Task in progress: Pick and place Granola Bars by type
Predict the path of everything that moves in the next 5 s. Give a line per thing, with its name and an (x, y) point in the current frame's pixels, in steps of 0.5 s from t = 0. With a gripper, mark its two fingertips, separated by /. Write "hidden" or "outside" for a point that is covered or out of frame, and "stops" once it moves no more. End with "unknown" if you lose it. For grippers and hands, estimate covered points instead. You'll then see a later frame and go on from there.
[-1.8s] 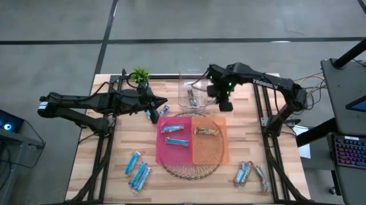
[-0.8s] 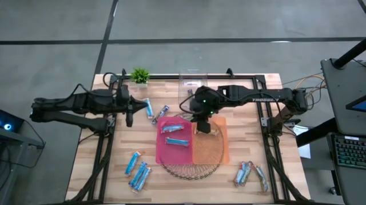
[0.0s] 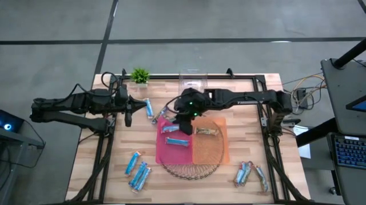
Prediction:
green and brown granola bar: (177, 121) (173, 130) (175, 132) (176, 133) (176, 134) stops
robot's right gripper: (174, 122)/(174, 121) (174, 132)/(174, 131) (177, 135)/(177, 133) (178, 134)/(178, 133) (178, 135)/(178, 133) (178, 136)/(179, 132) (178, 135)/(178, 135) (181, 132)/(181, 132) (192, 116)/(192, 116) (205, 113)/(205, 113) (213, 119)/(213, 119)

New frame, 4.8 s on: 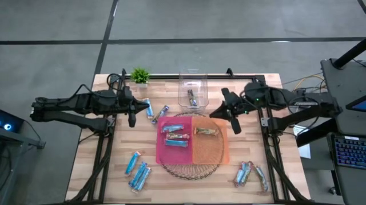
robot's left gripper: (149, 105)/(149, 105) (150, 105)/(150, 105) (151, 105)/(152, 107) (144, 90)/(150, 93) (142, 94)/(150, 95) (142, 101)/(149, 101) (146, 106)/(153, 105) (145, 105)/(152, 103) (144, 107)/(151, 106) stops
robot's right gripper: (210, 117)/(210, 117) (215, 118)/(215, 118) (215, 118)/(215, 118) (214, 119)/(214, 119) (214, 120)/(214, 120) (214, 121)/(214, 121) stops

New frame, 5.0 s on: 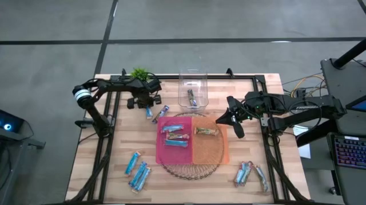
blue granola bar: (148, 109) (150, 102) (166, 101) (177, 108) (192, 119) (198, 122) (211, 131) (214, 134) (211, 135) (210, 137) (210, 138)
robot's left gripper: (146, 107)/(148, 107) (149, 101)/(151, 100) (167, 95)/(169, 95) (179, 104)/(181, 104) (194, 116)/(196, 117) (200, 121)/(200, 123) (215, 129)/(215, 130) (218, 135)/(218, 137) (212, 137)/(211, 139) (213, 139)/(213, 141) (213, 141)/(213, 143)
robot's right gripper: (216, 122)/(216, 122) (216, 122)/(216, 122) (216, 122)/(216, 122) (216, 122)/(216, 122) (221, 118)/(221, 118) (245, 113)/(245, 113) (249, 108)/(249, 108) stops

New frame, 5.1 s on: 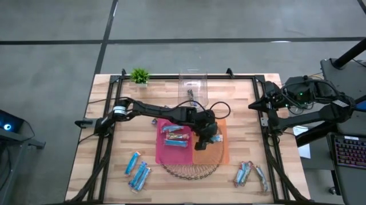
blue granola bar: (210, 138) (214, 150) stops
robot's left gripper: (213, 141)/(213, 143) (212, 139)/(211, 145) (208, 139)/(208, 143) (204, 133)/(204, 133) (186, 121)/(186, 121) (168, 125)/(168, 125) (164, 122)/(164, 122) stops
robot's right gripper: (248, 107)/(248, 107) (248, 106)/(248, 106) (248, 106)/(248, 106) (243, 106)/(243, 106) (240, 106)/(240, 106) (236, 107)/(236, 107) (236, 108)/(236, 108) (238, 128)/(238, 128) (243, 161)/(243, 161) (247, 174)/(247, 174) (245, 176)/(245, 176)

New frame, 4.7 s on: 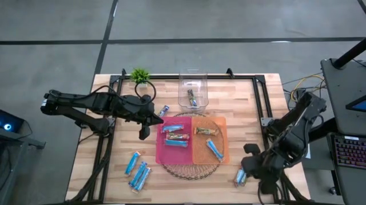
robot's left gripper: (163, 122)/(163, 122) (162, 122)/(162, 122) (162, 122)/(162, 122) (162, 122)/(162, 122) (163, 117)/(163, 117) (163, 114)/(163, 114) stops
robot's right gripper: (247, 177)/(247, 177) (242, 173)/(242, 173) (239, 179)/(239, 179) (244, 179)/(244, 179) (252, 176)/(252, 176) (246, 169)/(246, 169) (243, 179)/(243, 179) (244, 175)/(244, 175) (245, 186)/(244, 185) (244, 182)/(238, 177) (244, 175)/(238, 172)

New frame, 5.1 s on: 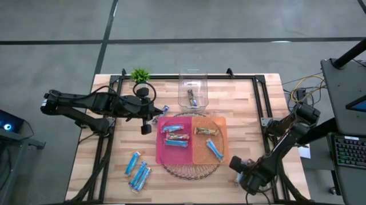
blue granola bar: (240, 174) (240, 174) (240, 174) (241, 174) (241, 175) (242, 179) (228, 164) (210, 147) (194, 136) (181, 141) (174, 145)
robot's left gripper: (163, 112)/(163, 112) (163, 112)/(163, 112) (163, 112)/(163, 112) (163, 112)/(163, 112) (162, 112)/(162, 112) (162, 112)/(162, 112) (162, 115)/(162, 115) (153, 111)/(153, 111) (142, 106)/(142, 106) stops
robot's right gripper: (244, 174)/(238, 171) (243, 173)/(238, 169) (243, 173)/(238, 171) (242, 172)/(240, 171) (242, 173)/(241, 172) (244, 178)/(242, 177) (229, 168)/(228, 166) (210, 145)/(209, 144) (195, 137)/(194, 136) (181, 144)/(180, 142) (177, 148)/(177, 146)

